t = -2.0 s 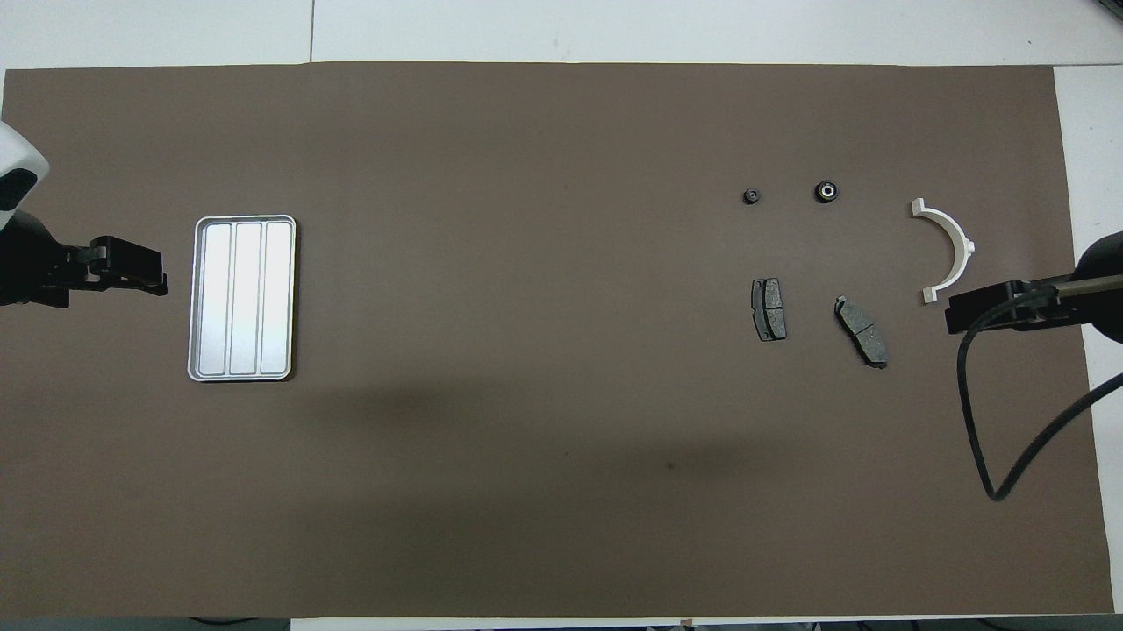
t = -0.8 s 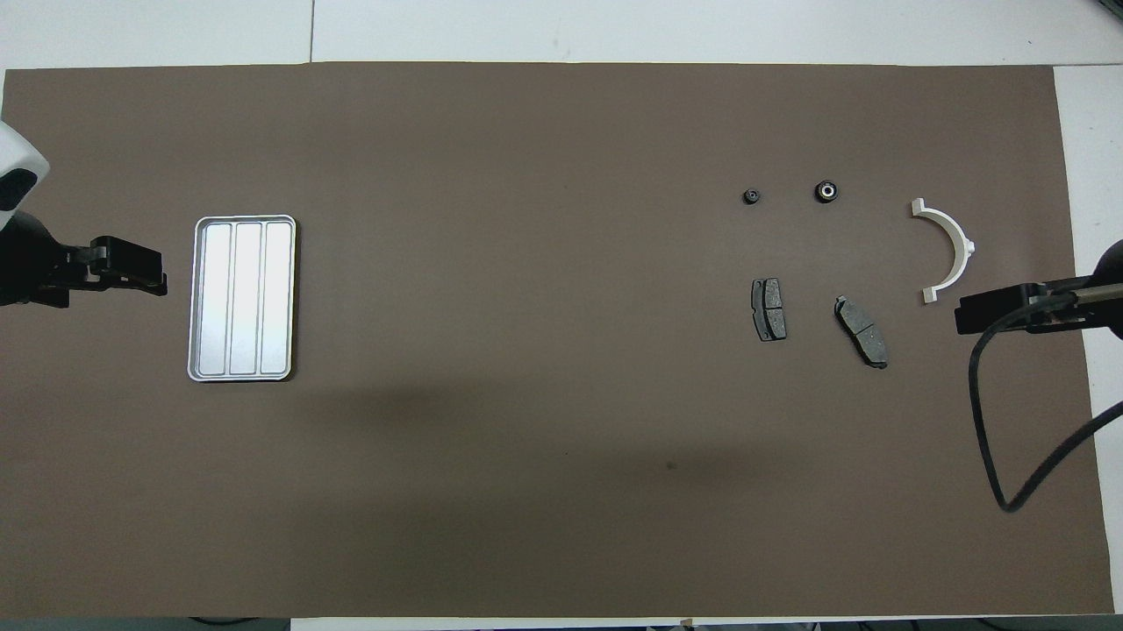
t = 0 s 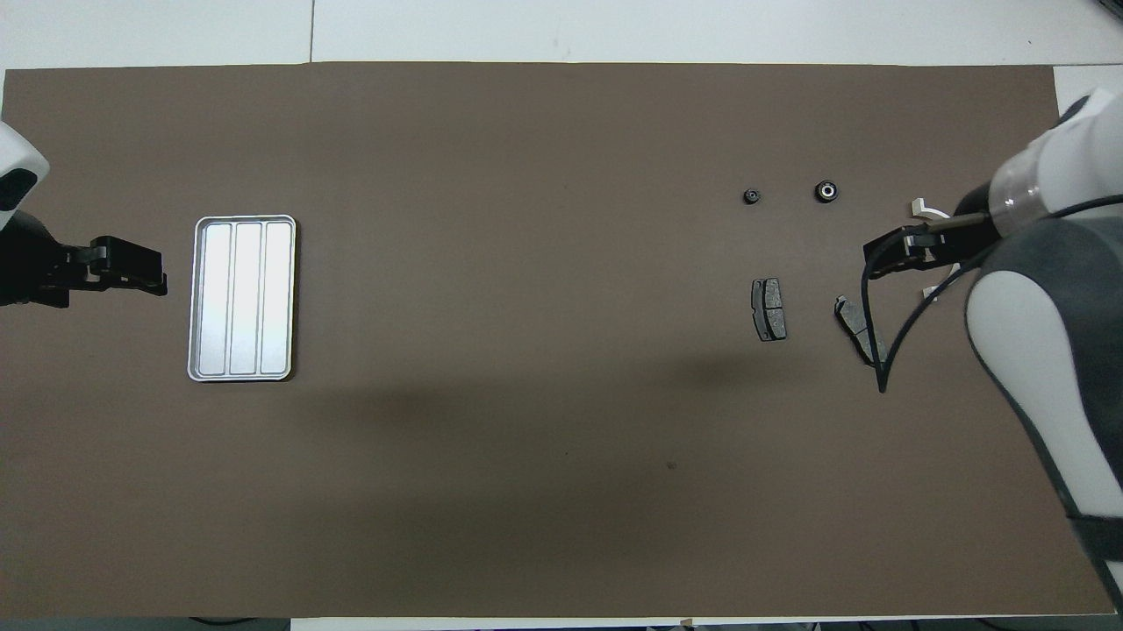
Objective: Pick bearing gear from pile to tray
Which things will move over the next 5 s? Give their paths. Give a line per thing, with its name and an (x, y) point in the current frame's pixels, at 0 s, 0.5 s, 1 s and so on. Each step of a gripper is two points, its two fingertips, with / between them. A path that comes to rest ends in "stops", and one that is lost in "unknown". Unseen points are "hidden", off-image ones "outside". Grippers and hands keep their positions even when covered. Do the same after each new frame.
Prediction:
robot's right gripper: (932, 252)/(852, 260) (827, 227)/(761, 225) (797, 200)/(737, 198) (792, 201)/(732, 196) (785, 200)/(731, 195) (764, 197)/(744, 195) (766, 203)/(751, 202) (727, 224)/(709, 222) (508, 309)/(491, 299) (452, 332)/(439, 323) (470, 323)/(458, 315)

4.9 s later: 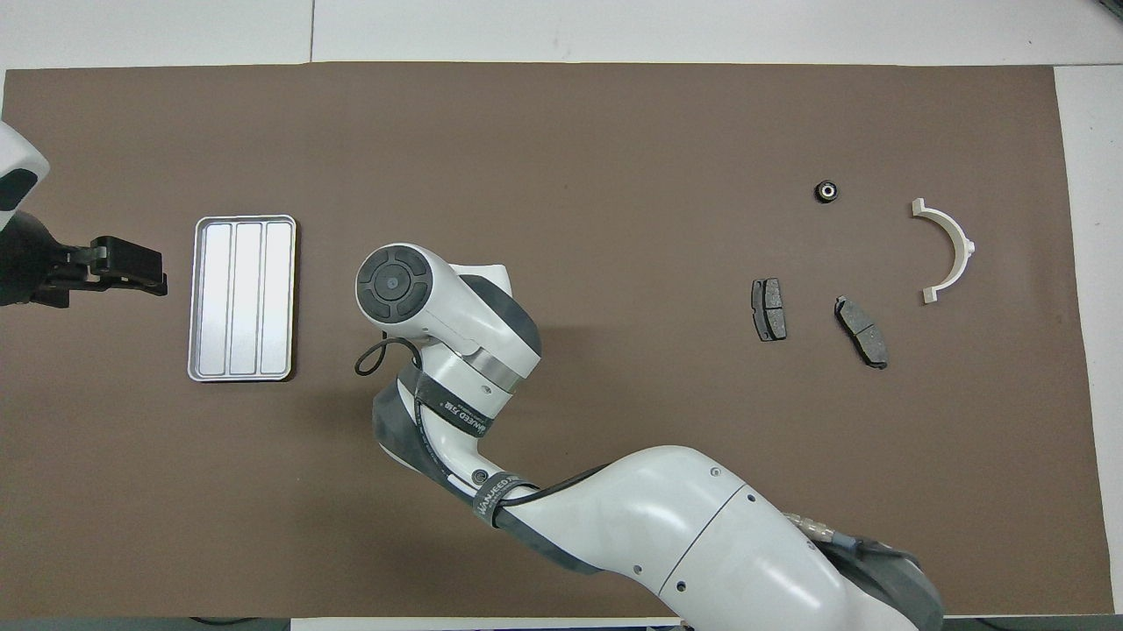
small black bearing gear: hidden hidden (467, 321) (467, 321) (467, 321) hidden hidden hidden (239, 310) (235, 314) (246, 336)
robot's left gripper: (156, 283)/(63, 295) (161, 283)/(68, 295) (296, 257)/(213, 282) (472, 263)/(412, 290) (487, 290)/(437, 315) (486, 304)/(437, 327) (488, 307)/(444, 328) (467, 311)/(453, 317) (323, 310)/(306, 314) (230, 324)/(213, 325) (249, 340)/(229, 341)
robot's right gripper: (470, 323)/(458, 315) (497, 323)/(469, 301) (694, 209)/(621, 187) (893, 155)/(819, 160) (878, 169)/(814, 176) (869, 180)/(810, 184) (855, 189)/(798, 190) (834, 189)/(809, 190) (834, 189)/(809, 190) (828, 201)/(805, 202) (818, 205)/(793, 205)

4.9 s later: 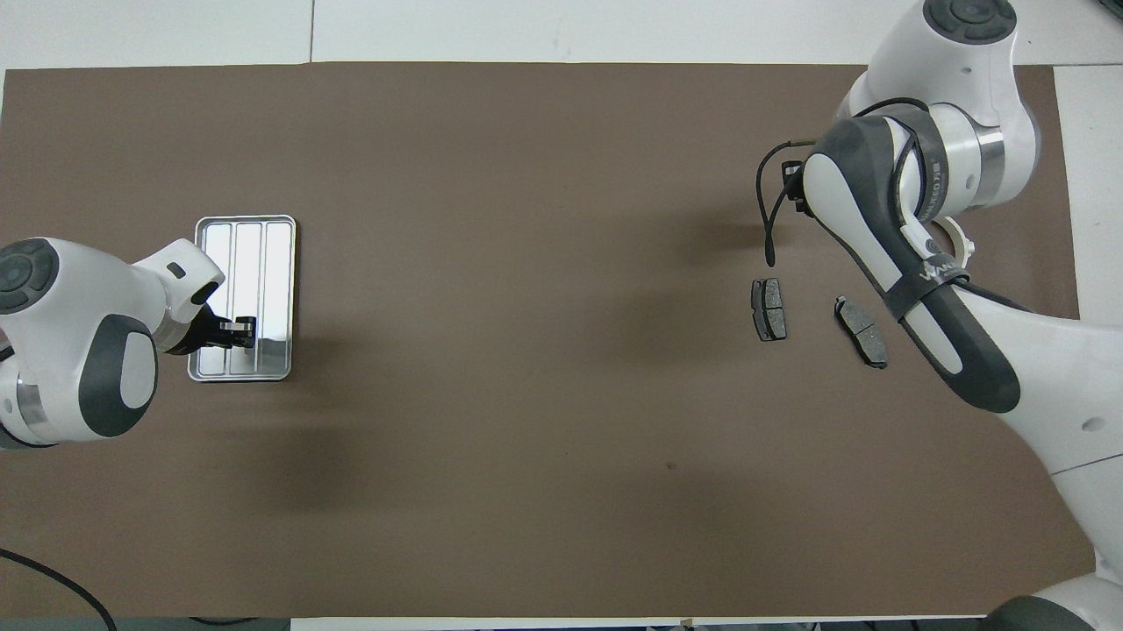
larger black bearing gear: hidden hidden hidden hidden hidden (498, 296) (498, 296) hidden hidden hidden (276, 242)
robot's left gripper: (248, 338)/(228, 339) (252, 340)/(226, 341) (257, 310)/(205, 316) (304, 287)/(240, 300) (316, 283)/(253, 300) (349, 271)/(288, 294) (488, 277)/(433, 306) (523, 274)/(472, 301) (512, 286)/(478, 304) (472, 275)/(451, 285) (264, 240)/(240, 244)
robot's right gripper: (824, 205)/(800, 205) (665, 246)/(638, 240) (508, 301)/(485, 288) (501, 294)/(481, 281) (509, 299)/(490, 288) (558, 278)/(506, 246) (640, 227)/(580, 202) (715, 203)/(651, 191) (809, 186)/(738, 188) (949, 204)/(865, 212) (1076, 252)/(970, 263)

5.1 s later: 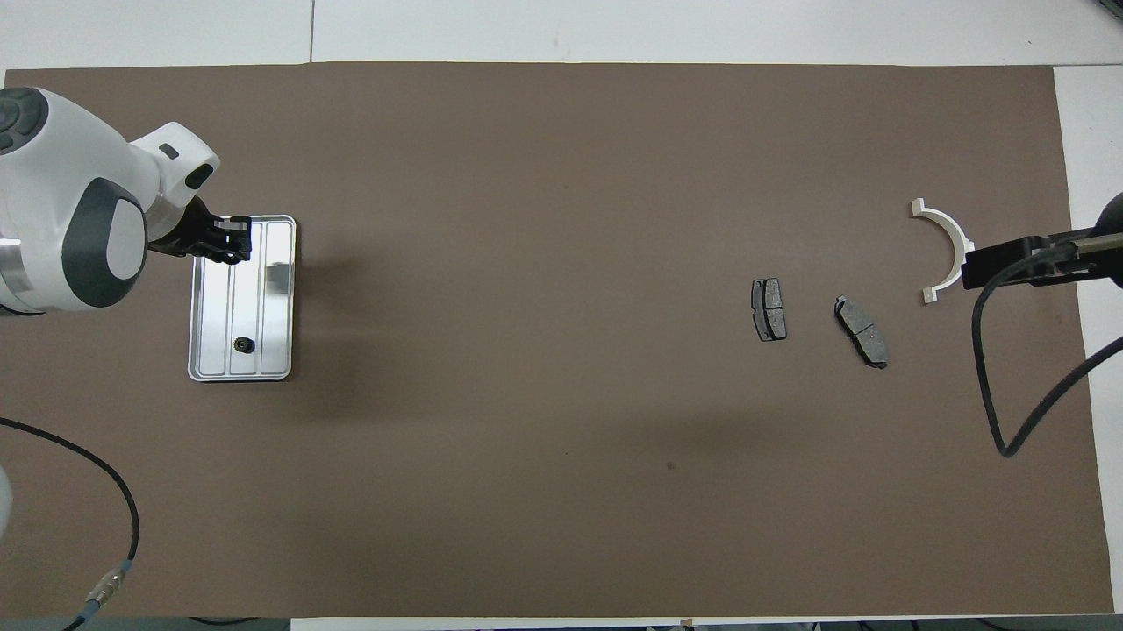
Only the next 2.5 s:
larger black bearing gear: (239, 247) (246, 264) (246, 275) stops
robot's left gripper: (242, 250)/(218, 252) (251, 270)/(229, 271) (255, 266)/(211, 268) (178, 269)/(98, 273) (143, 284)/(54, 294) (143, 289)/(54, 303)
robot's right gripper: (1079, 265)/(973, 275) (1045, 278)/(946, 278) (1035, 280)/(938, 279) (1029, 279)/(934, 278) (1037, 277)/(940, 277) (1046, 276)/(948, 276)

